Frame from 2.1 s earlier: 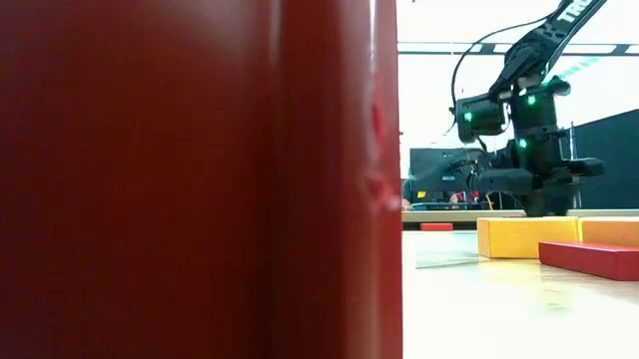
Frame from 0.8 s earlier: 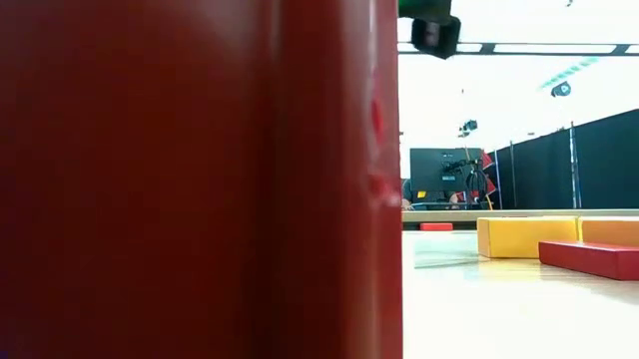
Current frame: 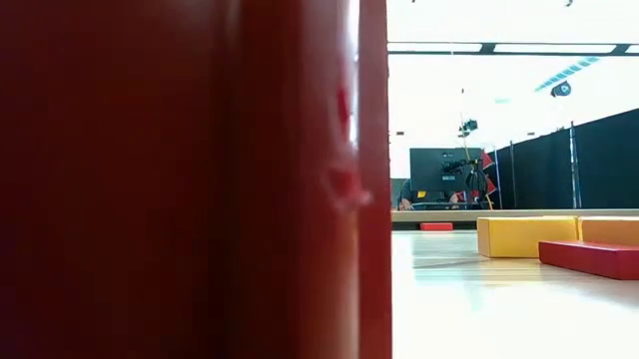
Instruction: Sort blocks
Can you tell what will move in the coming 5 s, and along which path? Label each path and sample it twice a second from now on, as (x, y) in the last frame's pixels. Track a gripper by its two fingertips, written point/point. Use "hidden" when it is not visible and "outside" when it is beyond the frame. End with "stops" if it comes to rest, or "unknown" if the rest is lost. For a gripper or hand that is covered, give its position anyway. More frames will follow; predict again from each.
large red bin: (193, 179) (197, 179) (208, 179) stops
black robot gripper: outside outside (424, 51)/(433, 60) (481, 159)/(497, 157) (502, 216)/(529, 211) (501, 231)/(527, 228) (500, 235)/(517, 233) (499, 231)/(512, 229) (458, 162)/(475, 160) (391, 8)/(404, 15) outside

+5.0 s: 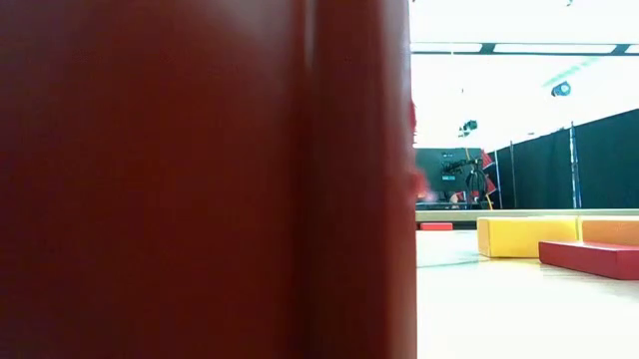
long flat green block: hidden hidden hidden hidden hidden hidden hidden (490, 232) (480, 232) (469, 232) (469, 232)
black robot gripper: outside outside (388, 51)/(399, 55) (458, 106)/(471, 105) (496, 163)/(515, 160) (518, 206)/(538, 203) (513, 221)/(528, 219) (488, 224)/(497, 223) (447, 209)/(454, 208) (438, 199)/(443, 198) (472, 214)/(475, 212)

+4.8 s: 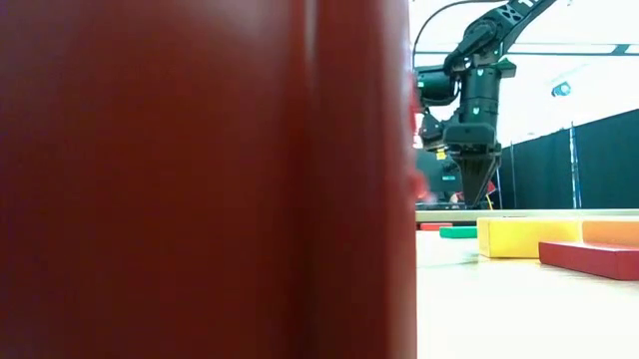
long flat green block: (469, 232) (469, 232) (468, 232) (466, 229) (457, 191) (433, 95) (410, 24) hidden hidden hidden hidden
black robot gripper: (470, 208)/(473, 206) (474, 223)/(477, 220) (483, 236)/(484, 232) (482, 232)/(484, 229) (469, 194)/(473, 192) (431, 97)/(440, 98) (401, 23)/(412, 27) outside outside (393, 42)/(403, 46) (466, 78)/(473, 79)

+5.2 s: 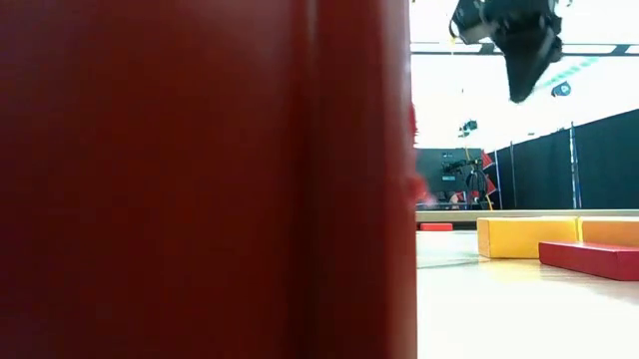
black robot gripper: (514, 103)/(520, 102) (571, 140)/(574, 137) (628, 177)/(628, 172) (637, 194)/(637, 188) (637, 205)/(637, 198) (637, 216)/(637, 208) (637, 226)/(637, 220) (633, 234)/(636, 229) (609, 236)/(618, 233) (586, 224)/(593, 221) (637, 200)/(637, 195)

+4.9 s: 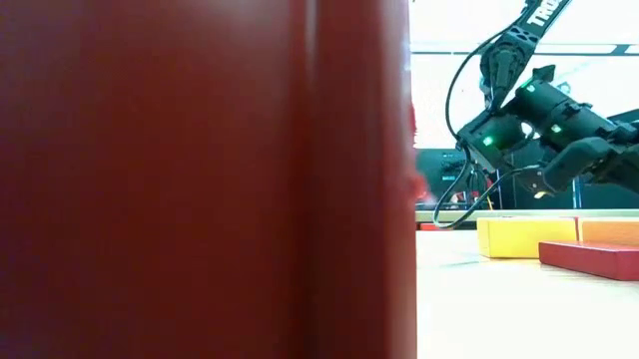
black robot gripper: (637, 202)/(637, 197) (637, 192)/(637, 186) (637, 186)/(637, 181) (590, 200)/(594, 197) (567, 210)/(573, 209) (601, 215)/(605, 214) (637, 214)/(637, 211) (637, 219)/(637, 216) (637, 229)/(637, 226) (637, 235)/(637, 232) (632, 232)/(634, 229)

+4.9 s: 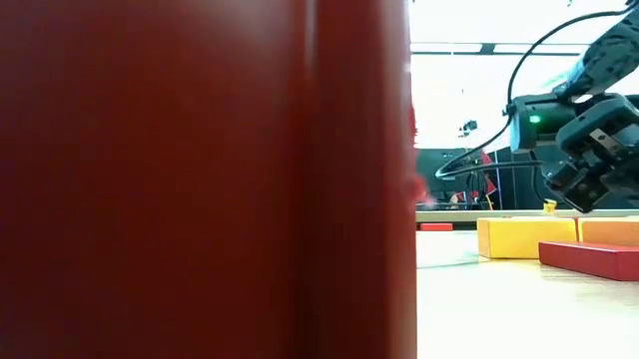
black robot gripper: (637, 231)/(637, 228) (601, 230)/(608, 228) (574, 216)/(580, 214) (607, 218)/(614, 215) (589, 208)/(596, 206) (606, 210)/(613, 208) (593, 221)/(600, 218) (545, 224)/(551, 221) (515, 223)/(526, 223) (512, 216)/(535, 222) (510, 211)/(542, 221)

